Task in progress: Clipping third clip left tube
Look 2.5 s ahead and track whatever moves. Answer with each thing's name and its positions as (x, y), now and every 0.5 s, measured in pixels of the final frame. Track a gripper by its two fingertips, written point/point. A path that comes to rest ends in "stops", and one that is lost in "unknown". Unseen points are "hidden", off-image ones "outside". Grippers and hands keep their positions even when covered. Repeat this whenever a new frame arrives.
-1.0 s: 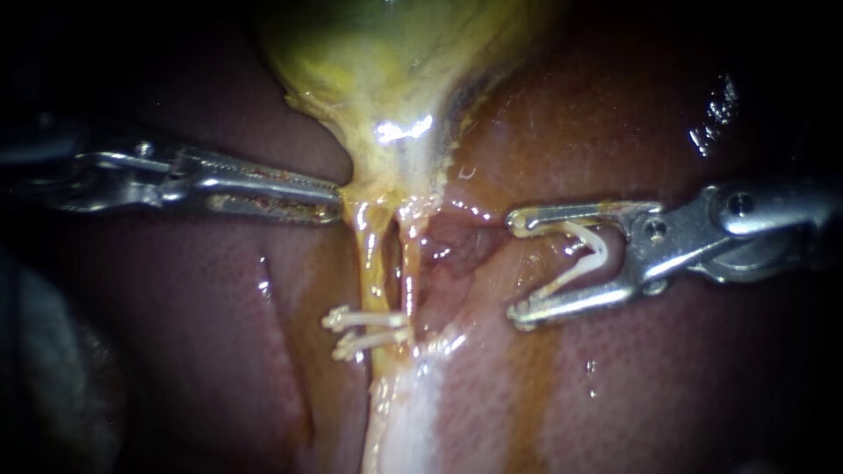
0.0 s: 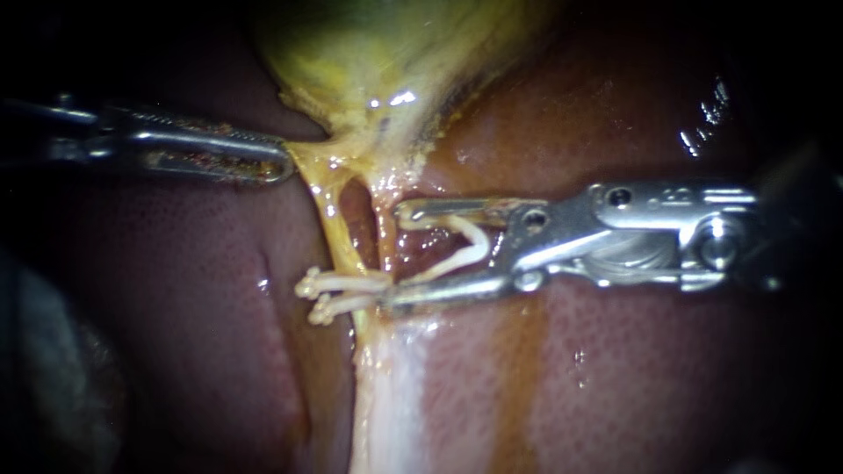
white surgical clip: (449, 246) (395, 247) (346, 246) (308, 245) hidden hidden
right gripper: (398, 211)/(385, 300) (353, 217)/(321, 295) (307, 218)/(274, 288) (261, 210)/(242, 266) (259, 191)/(249, 223) (258, 179)/(253, 198)

